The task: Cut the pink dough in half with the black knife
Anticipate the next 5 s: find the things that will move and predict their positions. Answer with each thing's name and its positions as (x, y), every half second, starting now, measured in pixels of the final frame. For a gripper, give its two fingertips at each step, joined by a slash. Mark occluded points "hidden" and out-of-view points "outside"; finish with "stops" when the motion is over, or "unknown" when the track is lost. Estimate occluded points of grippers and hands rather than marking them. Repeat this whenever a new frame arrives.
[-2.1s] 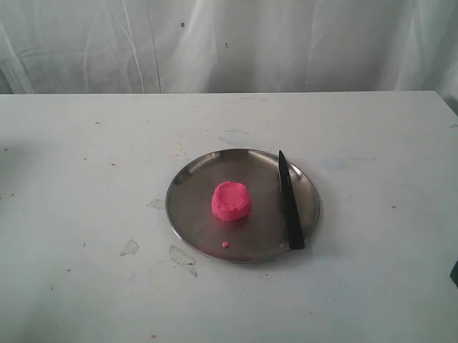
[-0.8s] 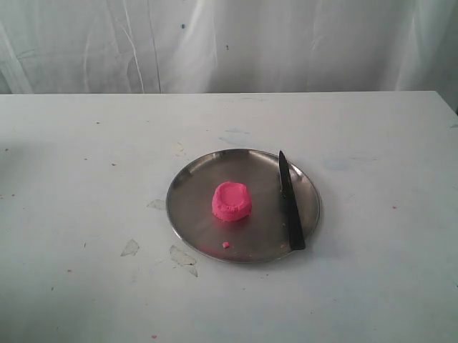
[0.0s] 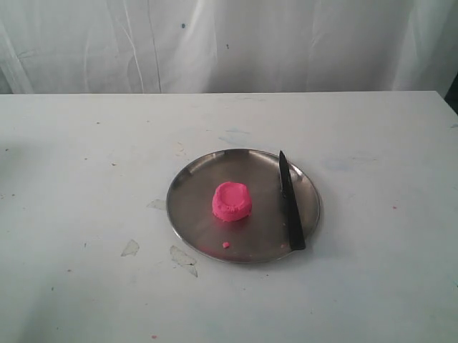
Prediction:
black knife: (290, 201) (290, 201) (290, 201) (290, 201) (290, 201) (290, 201) (290, 201) (287, 201) (282, 201) (279, 197) (280, 173)
robot's right gripper: outside (333, 123)/(333, 123) (272, 122)/(272, 122) (375, 58)/(375, 58) (305, 192)/(326, 196) (284, 199)/(303, 204) (275, 212)/(294, 216) (271, 213)/(290, 219) (275, 218)/(282, 221) (280, 205)/(286, 207) (287, 170)/(294, 167)

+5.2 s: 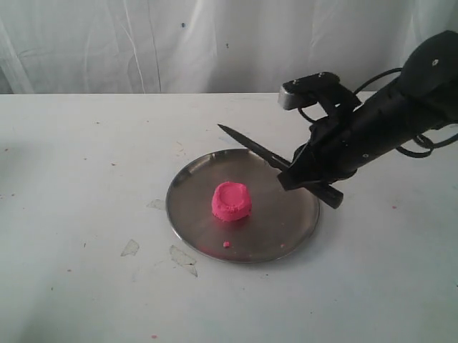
black knife: (281, 164) (270, 186) (271, 183) (279, 163) (288, 144) (299, 156) (306, 165) (305, 168) (300, 169) (290, 154) (282, 151)
robot's left gripper: outside outside outside outside outside outside outside outside outside (148, 151)/(150, 152) (227, 158)/(229, 159)
robot's right gripper: (285, 185)/(293, 181) (264, 216)/(273, 210) (286, 189)/(296, 183) (292, 202)/(302, 195) (289, 172)/(300, 168) (304, 187)/(316, 184) (305, 193)/(316, 190) (305, 197)/(316, 193) (305, 199)/(316, 195) (291, 179)/(302, 175) (279, 185)/(291, 181)

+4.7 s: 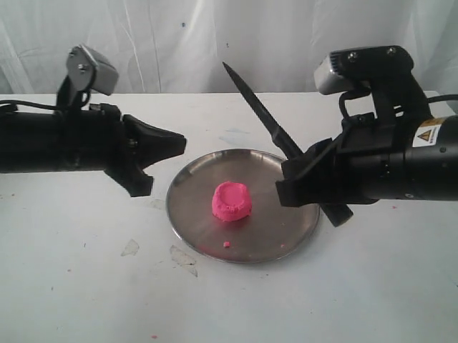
black knife: (285, 143) (280, 157) (276, 162) (274, 160) (273, 160) (274, 163) (275, 169) (273, 181) (280, 214) (268, 206) (257, 199)
robot's left gripper: (185, 148)/(186, 149) (246, 146)/(247, 148) (252, 137)/(254, 139) (240, 139)/(242, 141) (245, 127)/(247, 129) (245, 127)/(247, 129) (222, 125)/(224, 126) (195, 181)/(197, 183) (206, 152)/(209, 154) (217, 154)/(220, 155) (221, 165)/(223, 166)
robot's right gripper: (286, 174)/(298, 169) (278, 191)/(289, 187) (276, 196)/(287, 192) (272, 172)/(283, 169) (270, 190)/(281, 187) (270, 200)/(281, 197) (272, 196)/(283, 192) (285, 216)/(294, 210) (289, 243)/(297, 237) (274, 231)/(282, 225) (267, 224)/(274, 219)

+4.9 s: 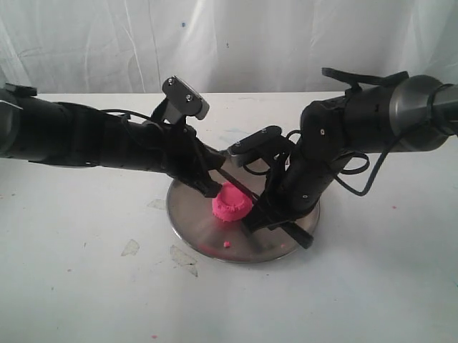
black knife: (258, 199) (257, 198) (256, 198) (256, 199) (254, 202) (253, 202) (253, 202) (254, 204) (258, 212) stops
robot's left gripper: (221, 161)/(223, 162) (221, 152)/(223, 154) (226, 153)/(228, 154) (224, 154)/(226, 155) (224, 165)/(226, 166) (222, 145)/(224, 146) (224, 153)/(226, 154) (224, 169)/(226, 170) (219, 156)/(221, 157) (220, 145)/(222, 146) (223, 164)/(225, 166)
robot's right gripper: (268, 226)/(275, 221) (266, 226)/(274, 220) (266, 226)/(274, 220) (266, 226)/(273, 220) (264, 227)/(271, 221) (263, 227)/(271, 221) (263, 227)/(271, 221) (264, 227)/(271, 222) (268, 238)/(275, 232) (272, 245)/(279, 239) (272, 245)/(279, 239)

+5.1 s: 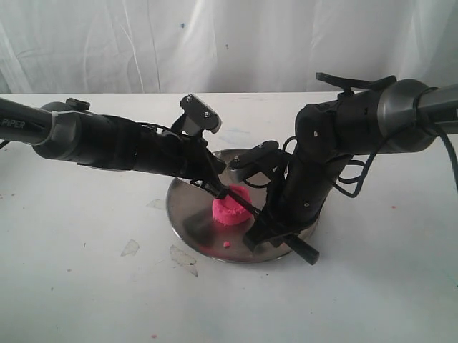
black knife: (260, 215) (260, 215) (259, 215) (258, 215) (259, 214) (260, 215) (266, 222) (274, 227) (270, 218) (268, 220) (268, 222)
robot's left gripper: (222, 166)/(224, 167) (223, 175)/(224, 176) (218, 156)/(220, 158) (219, 170)/(220, 171) (218, 171)/(220, 172) (218, 177)/(220, 178) (212, 159)/(214, 160) (213, 150)/(215, 151) (210, 161)/(212, 162) (203, 161)/(205, 163) (215, 169)/(217, 170)
robot's right gripper: (271, 244)/(279, 238) (271, 242)/(278, 236) (270, 244)/(277, 238) (270, 244)/(277, 238) (270, 242)/(277, 236) (271, 243)/(278, 237) (275, 248)/(282, 242) (289, 257)/(296, 251) (285, 247)/(292, 240) (281, 250)/(288, 244) (282, 251)/(289, 245)

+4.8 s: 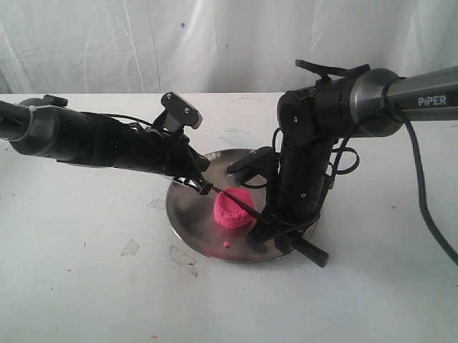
black knife: (268, 222) (268, 222) (268, 223) (268, 224) (268, 224) (268, 224) (268, 224) (270, 223) (275, 224) (279, 224) (285, 226)
robot's left gripper: (207, 166)/(209, 167) (218, 169)/(220, 170) (199, 174)/(201, 175) (204, 173)/(205, 173) (213, 185)/(215, 186) (216, 190)/(218, 190) (216, 192)/(218, 192) (217, 185)/(219, 186) (222, 196)/(224, 196) (215, 179)/(217, 179) (215, 179)/(217, 179)
robot's right gripper: (282, 251)/(289, 245) (282, 251)/(289, 245) (282, 252)/(289, 245) (282, 252)/(289, 245) (282, 252)/(289, 245) (282, 252)/(289, 245) (282, 252)/(289, 245) (282, 252)/(289, 245) (287, 254)/(294, 248) (295, 257)/(302, 250) (301, 259)/(308, 252)

